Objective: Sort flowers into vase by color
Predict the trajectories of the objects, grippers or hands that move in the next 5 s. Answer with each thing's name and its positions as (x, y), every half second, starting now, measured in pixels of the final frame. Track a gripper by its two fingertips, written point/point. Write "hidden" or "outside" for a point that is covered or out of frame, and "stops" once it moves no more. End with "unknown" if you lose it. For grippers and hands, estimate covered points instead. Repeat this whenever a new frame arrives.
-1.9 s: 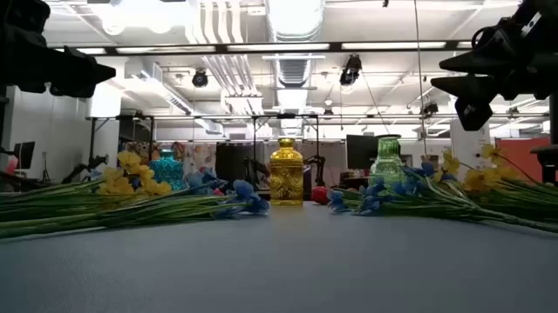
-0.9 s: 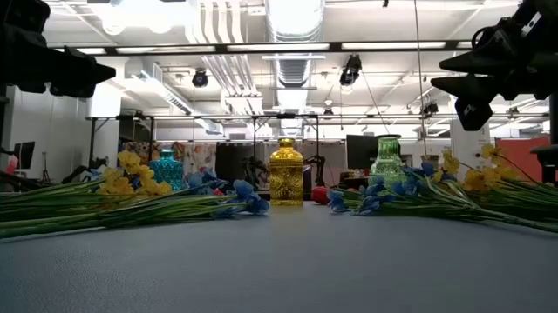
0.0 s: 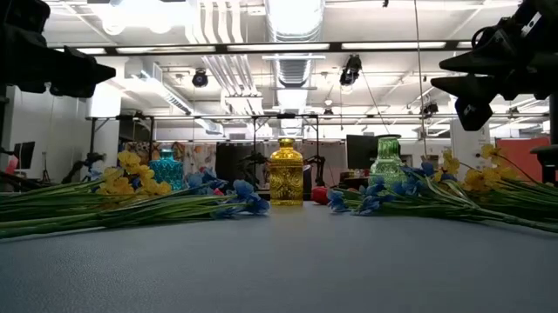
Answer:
robot's left gripper: (110, 73)/(92, 69) (110, 73)/(92, 68) (110, 73)/(91, 68) (110, 73)/(92, 69) (110, 73)/(92, 68) (110, 73)/(92, 69) (110, 73)/(91, 69) (112, 72)/(95, 69) (117, 44)/(104, 21) (128, 51)/(122, 27) (130, 68)/(128, 41)
robot's right gripper: (438, 82)/(432, 94) (438, 82)/(432, 94) (438, 82)/(432, 94) (438, 82)/(432, 94) (438, 82)/(432, 95) (438, 82)/(432, 94) (437, 77)/(430, 89) (436, 69)/(429, 81) (436, 67)/(429, 80) (431, 70)/(426, 83) (430, 70)/(425, 83)

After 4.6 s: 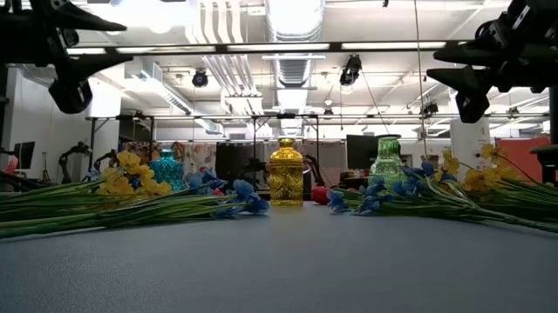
yellow flower bunch: (83, 195) (83, 195) (83, 195) (83, 195) (83, 195) (81, 195) (114, 141) (191, 52) (251, 37) (282, 40) (284, 47)
robot's left gripper: (131, 55)/(125, 31) (106, 95)/(110, 74) (25, 134)/(38, 136) (59, 170)/(71, 175) (16, 200)/(28, 208) (2, 222)/(7, 226) (22, 184)/(22, 184) outside (278, 22)/(278, 22) (292, 49)/(292, 49) (288, 62)/(288, 62)

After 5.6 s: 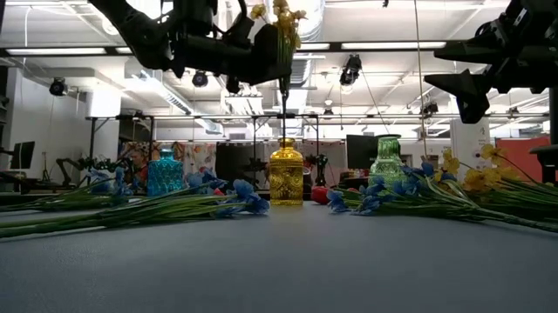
yellow flower bunch: (283, 54) (283, 96) stops
robot's left gripper: (287, 71)/(289, 70) (283, 93)/(292, 88) (261, 116)/(271, 111) (215, 112)/(221, 99) (177, 127)/(183, 111) (129, 150)/(136, 139) (76, 178)/(83, 174) (68, 179)/(75, 177) (70, 179)/(60, 177) (98, 163)/(83, 154) (154, 108)/(141, 102)
robot's right gripper: (431, 69)/(424, 89) (431, 69)/(424, 89) (431, 69)/(424, 89) (429, 88)/(424, 110) (428, 91)/(424, 113) (455, 103)/(451, 125) (542, 121)/(536, 140) (545, 131)/(546, 145) outside outside (536, 149)/(549, 156)

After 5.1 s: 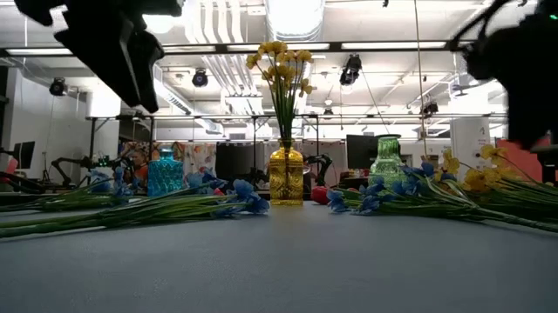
red tulip: (375, 195) (375, 195) (375, 195) (375, 195) (375, 195) (375, 195) (375, 195) (376, 193) (377, 183) (369, 157) (357, 149)
red tulip: (405, 197) (405, 197) (405, 197) (405, 197) (405, 197) (405, 197) (405, 197) (405, 197) hidden hidden (368, 200)
yellow flower bunch: (504, 190) (504, 190) (504, 190) (504, 190) (504, 190) (504, 190) (504, 190) (503, 189) (501, 187) (503, 180) (511, 178)
robot's left gripper: (154, 110)/(137, 106) (191, 73)/(185, 79) (178, 35)/(167, 32) (177, 28)/(169, 23) (178, 31)/(173, 30) stops
robot's right gripper: (504, 137)/(518, 145) (401, 122)/(413, 124) (382, 154)/(397, 155) (379, 179)/(396, 176) (376, 193)/(397, 186) (375, 199)/(394, 192) (377, 201)/(392, 195) (387, 203)/(392, 201) (384, 188)/(384, 188) (386, 158)/(386, 158) (387, 151)/(387, 151)

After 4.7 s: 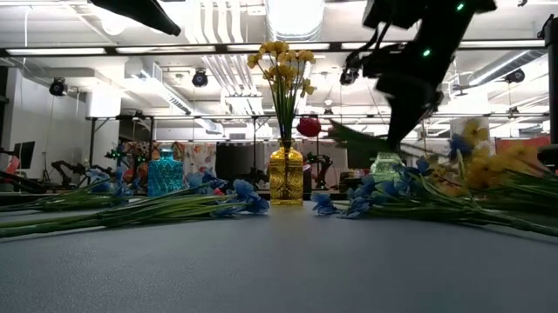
red tulip: (364, 143) (353, 155) (348, 175) (344, 185) (340, 149) (337, 76) (330, 39) (293, 30) (267, 25) (262, 24) (252, 27)
yellow flower bunch: (507, 177) (512, 180) (510, 185) stops
robot's left gripper: (178, 31)/(173, 31) (178, 31)/(173, 31) (178, 31)/(173, 31) (178, 31)/(173, 31) (178, 31)/(173, 31) (179, 29)/(175, 28) (183, 23)/(179, 21) outside outside outside outside
robot's right gripper: (390, 144)/(390, 144) (386, 171)/(386, 171) (362, 180)/(361, 176) (358, 192)/(357, 188) (353, 168)/(353, 168) (329, 61)/(329, 62) (314, 7)/(314, 7) outside outside outside outside

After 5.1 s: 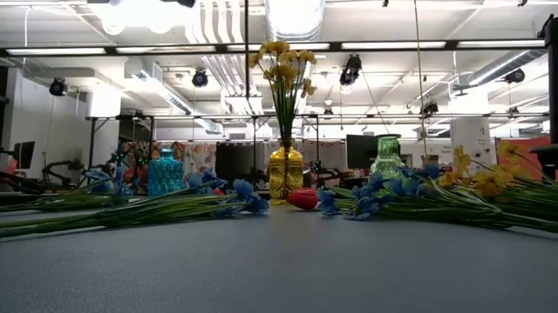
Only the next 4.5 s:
red tulip: (247, 28) (196, 30) (179, 37) (176, 50) (177, 63) (178, 77) (180, 92) (185, 90) stops
robot's left gripper: outside (205, 28)/(205, 28) (188, 73)/(188, 73) (181, 80)/(181, 80) (180, 91)/(180, 91) (184, 105)/(184, 105) (174, 117)/(178, 117) (152, 122)/(159, 121) (141, 107)/(147, 102) (114, 77)/(112, 63)
robot's right gripper: outside outside outside outside outside outside outside outside (342, 50)/(346, 66) (397, 89)/(402, 105)

